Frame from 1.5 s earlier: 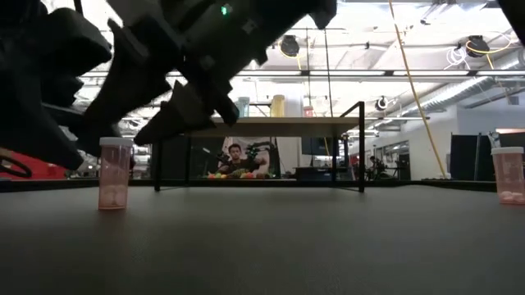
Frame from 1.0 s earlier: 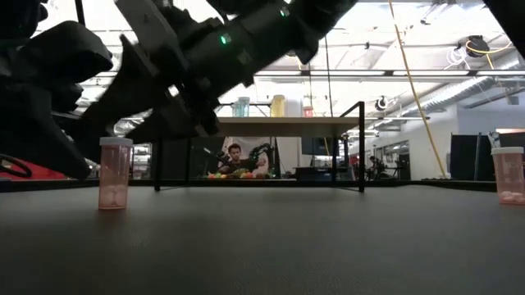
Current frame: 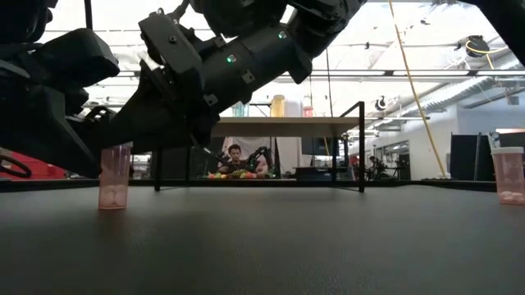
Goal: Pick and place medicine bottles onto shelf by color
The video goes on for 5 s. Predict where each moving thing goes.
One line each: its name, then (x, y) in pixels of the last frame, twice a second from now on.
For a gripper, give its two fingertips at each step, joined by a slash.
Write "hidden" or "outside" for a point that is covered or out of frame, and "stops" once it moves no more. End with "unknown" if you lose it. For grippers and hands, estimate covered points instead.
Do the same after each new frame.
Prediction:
orange pill bottle with white cap: (115, 174) (183, 140) (251, 106) (306, 84) (309, 104) (312, 113) stops
orange pill bottle with white cap: (510, 175) (510, 175) (510, 175) (510, 175) (510, 175) (510, 175) (510, 175) (510, 175) (510, 175) (510, 175) (500, 169)
left gripper: (98, 175)/(110, 165) (115, 175)/(122, 167) (132, 175)/(133, 169) (147, 175)/(144, 172) (154, 175)/(149, 175) (157, 175)/(152, 176) (157, 175)/(152, 176) (163, 169)/(156, 170) stops
right gripper: (98, 147)/(117, 150) (171, 119)/(185, 121) (243, 90)/(252, 93) (301, 71)/(307, 74) (304, 93)/(311, 95) (305, 101)/(314, 105) (306, 82)/(315, 88) (320, 32)/(324, 42) (377, 62)/(385, 69) (444, 113)/(460, 116) (488, 147)/(509, 147)

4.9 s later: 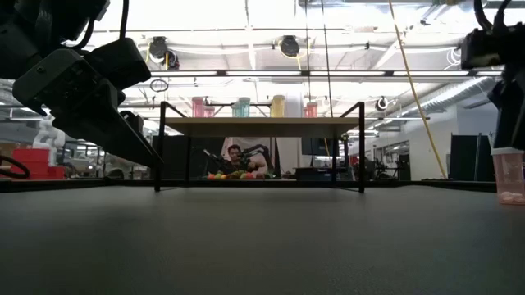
orange pill bottle with white cap: (510, 175) (459, 141) (407, 108) (355, 74) (317, 101) (317, 110) stops
left gripper: (162, 166)/(157, 166) (163, 165)/(158, 167) (164, 164)/(159, 167) (165, 164)/(159, 168) (173, 160)/(168, 174) (177, 147)/(168, 170) (168, 139)/(160, 165) (189, 75)/(185, 117) (171, 59)/(168, 86) (154, 43)/(151, 55) (140, 40)/(137, 42)
right gripper: (498, 153)/(519, 153) (450, 121)/(466, 121) (402, 89)/(413, 89) (354, 57)/(360, 57) (314, 90)/(318, 91) (315, 100)/(319, 101) (311, 101)/(317, 102) (310, 85)/(317, 90) (344, 58)/(349, 67) (377, 31)/(382, 44) (414, 11)/(416, 36)

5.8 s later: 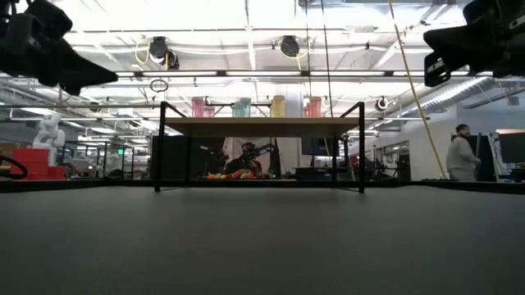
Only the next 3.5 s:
left gripper: (118, 77)/(116, 79) (121, 88)/(118, 91) stops
right gripper: (423, 35)/(427, 84) (419, 32)/(425, 85) (418, 52)/(428, 102) (418, 52)/(428, 102) (418, 52)/(428, 102) (420, 51)/(429, 102) (426, 48)/(430, 102) (426, 48)/(430, 102)

